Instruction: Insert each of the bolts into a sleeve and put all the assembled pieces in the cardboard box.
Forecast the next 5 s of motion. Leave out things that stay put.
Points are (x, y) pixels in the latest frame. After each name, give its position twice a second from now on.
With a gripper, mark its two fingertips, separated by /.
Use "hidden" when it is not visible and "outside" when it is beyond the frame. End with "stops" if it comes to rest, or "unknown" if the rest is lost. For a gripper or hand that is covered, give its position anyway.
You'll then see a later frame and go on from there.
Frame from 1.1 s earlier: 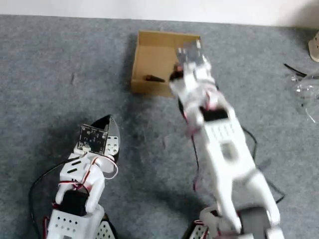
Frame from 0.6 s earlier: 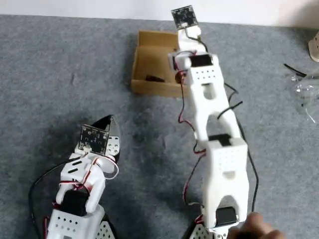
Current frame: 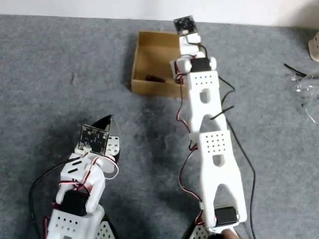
left gripper: (110, 115)/(113, 116) (111, 114)/(113, 115) (111, 114)/(113, 115) (111, 114)/(113, 115) (111, 114)/(113, 115) (111, 114)/(113, 115) (111, 114)/(113, 115) (109, 120)/(112, 121) (102, 146)/(106, 146) (95, 153)/(98, 153) (87, 159)/(91, 159)
right gripper: (177, 76)/(187, 74) (175, 76)/(191, 73) (180, 61)/(205, 59) (187, 33)/(223, 34) (193, 40)/(239, 37) (198, 102)/(247, 91) (201, 135)/(241, 125) (208, 137)/(234, 141) (203, 153)/(225, 158) (204, 158)/(226, 162) (205, 162)/(226, 167)

